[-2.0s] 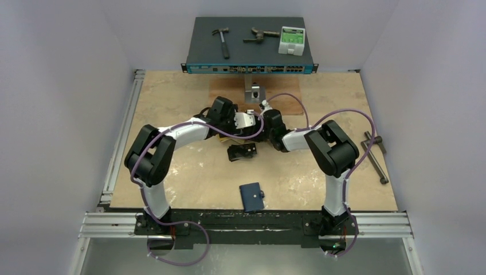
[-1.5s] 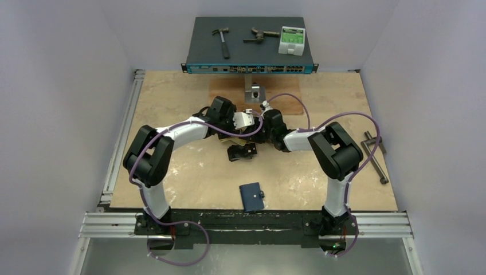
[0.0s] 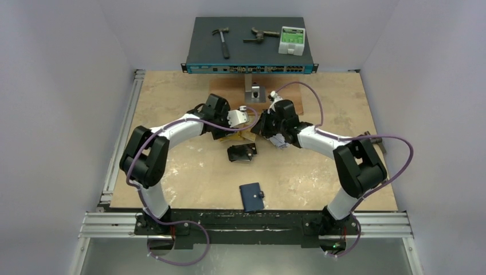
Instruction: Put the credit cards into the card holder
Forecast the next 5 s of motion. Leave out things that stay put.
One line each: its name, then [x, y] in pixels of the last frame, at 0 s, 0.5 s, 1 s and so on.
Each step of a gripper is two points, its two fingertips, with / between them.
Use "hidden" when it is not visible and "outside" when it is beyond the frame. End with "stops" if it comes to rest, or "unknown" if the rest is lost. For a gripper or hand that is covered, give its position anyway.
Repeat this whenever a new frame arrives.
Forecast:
gold credit card: [247, 135] [232, 140] [220, 147] [216, 156] [212, 158] [212, 158] [215, 132] [216, 118] [215, 118] [214, 118] [233, 141]
robot's left gripper: [218, 119]/[222, 133] [212, 119]/[219, 137] [207, 132]/[209, 156] [209, 144]/[209, 162] [210, 155]/[210, 158] [211, 158]/[211, 159] [214, 130]/[214, 130] [215, 118]/[215, 119] [214, 117]/[214, 117] [213, 114]/[214, 117] [206, 126]/[216, 144]
robot's right gripper: [252, 130]/[253, 130] [247, 131]/[247, 131] [222, 146]/[222, 145] [216, 152]/[216, 151] [212, 153]/[212, 152] [215, 152]/[220, 133] [240, 130]/[245, 109] [226, 127]/[224, 111] [221, 119]/[220, 115] [216, 118]/[215, 117] [234, 127]/[234, 127]

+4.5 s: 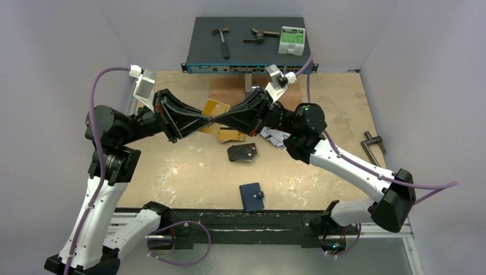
gold credit card: [213, 117] [232, 140] [246, 158] [256, 173] [266, 188] [265, 191] [259, 192] [254, 194] [259, 191] stops
robot's left gripper: [213, 114]/[214, 117] [206, 123]/[215, 141] [223, 163]/[223, 187] [236, 168]/[229, 189] [243, 173]/[235, 191] [249, 176]/[240, 190] [248, 179]/[239, 191] [244, 178]/[235, 191] [243, 181]/[234, 192] [246, 183]/[237, 193] [249, 181]/[239, 193]
robot's right gripper: [216, 118]/[215, 117] [232, 125]/[233, 124] [257, 176]/[258, 176] [262, 189]/[263, 189] [267, 187]/[268, 187] [266, 191]/[267, 191] [259, 191]/[260, 191] [256, 193]/[257, 192] [260, 191]/[261, 190] stops

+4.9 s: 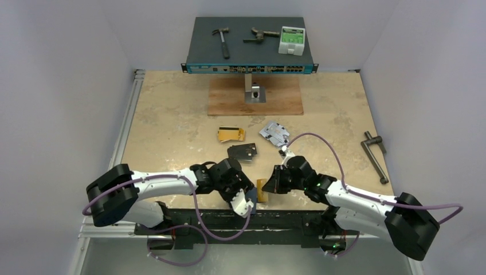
gold credit card: [262, 191] [262, 191] [260, 190] [257, 188] [253, 186] [251, 184] [250, 181] [250, 179] [259, 183] [265, 200] [266, 205]
robot's left gripper: [249, 181]/[239, 193] [249, 181]/[239, 193] [249, 181]/[238, 193] [248, 181]/[238, 193] [246, 181]/[236, 193] [244, 182]/[237, 192] [247, 185]/[240, 193] [247, 188]/[241, 193] [243, 192]/[239, 196] stops
robot's right gripper: [263, 188]/[264, 188] [262, 189]/[263, 189] [261, 188]/[261, 188] [257, 188]/[258, 188] [251, 183]/[252, 183] [250, 181]/[250, 181] [246, 176]/[247, 176] [246, 176]/[247, 176] [258, 177]/[259, 176] [262, 196]/[263, 196] [264, 201]/[265, 201]

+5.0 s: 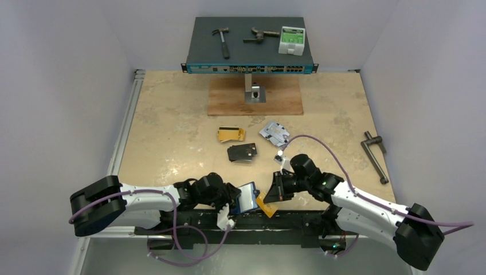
gold credit card: [267, 205] [264, 203] [261, 204] [254, 200] [252, 199] [249, 202] [253, 201] [264, 200] stops
robot's left gripper: [241, 192]/[238, 195] [241, 191]/[237, 195] [247, 185]/[237, 195] [249, 182]/[237, 196] [248, 181]/[237, 196] [246, 183]/[237, 194] [238, 190]/[237, 191] stops
robot's right gripper: [264, 201]/[265, 201] [260, 198]/[261, 198] [257, 200]/[258, 200] [249, 195]/[250, 194] [247, 195]/[248, 195] [244, 199]/[245, 198] [247, 199]/[247, 199] [264, 194]/[265, 194] stops

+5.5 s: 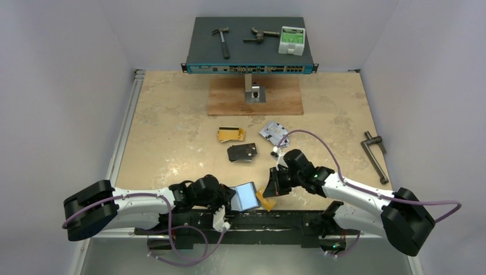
gold credit card: [266, 200] [265, 201] [264, 202] [258, 201] [250, 201] [247, 201] [244, 198] [242, 197] [242, 196] [239, 193] [237, 196]
blue card holder: [244, 196] [244, 196] [244, 197] [243, 197] [240, 198] [238, 199] [234, 196] [232, 194] [232, 194] [232, 195] [228, 197]
robot's left gripper: [236, 192]/[235, 193] [236, 192]/[235, 193] [236, 192]/[234, 194] [246, 182]/[234, 195] [246, 183]/[234, 195] [245, 182]/[233, 194] [229, 168]/[220, 188] [212, 157]/[217, 179] [220, 168]/[233, 181] [220, 181]/[233, 194] [219, 182]/[231, 191]
robot's right gripper: [263, 195]/[264, 195] [262, 197]/[263, 197] [261, 198]/[261, 198] [255, 197]/[255, 196] [244, 196]/[245, 196] [241, 198]/[242, 197] [237, 192]/[238, 192] [235, 192]/[236, 192] stops

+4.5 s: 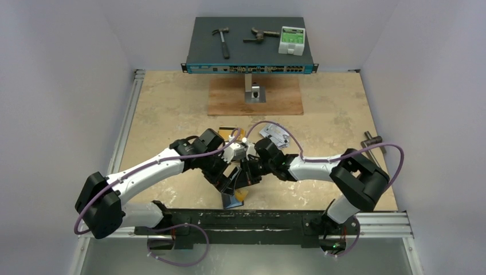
gold credit card: [239, 193] [237, 196] [237, 197] [240, 202] [241, 202] [243, 202] [244, 197] [243, 191] [242, 185] [242, 181] [242, 179]
blue card holder: [232, 195] [228, 197] [227, 197] [228, 196] [231, 194] [235, 191] [239, 182] [240, 177] [239, 175] [237, 173] [236, 171]
robot's left gripper: [220, 181]/[233, 194] [219, 182]/[230, 191] [221, 186]/[226, 189] [221, 171]/[230, 187] [219, 190]/[217, 196] [232, 180]/[231, 181] [231, 165]/[231, 167] [230, 177]/[232, 184] [228, 171]/[235, 191] [228, 169]/[233, 185] [232, 167]/[233, 171]
robot's right gripper: [234, 187]/[235, 187] [232, 191]/[233, 190] [232, 193]/[233, 193] [235, 198]/[236, 197] [236, 198]/[237, 197] [240, 196]/[241, 196] [242, 193]/[243, 193] [240, 186]/[241, 185] [239, 180]/[239, 180] [236, 177]/[237, 177] [239, 176]/[240, 176]

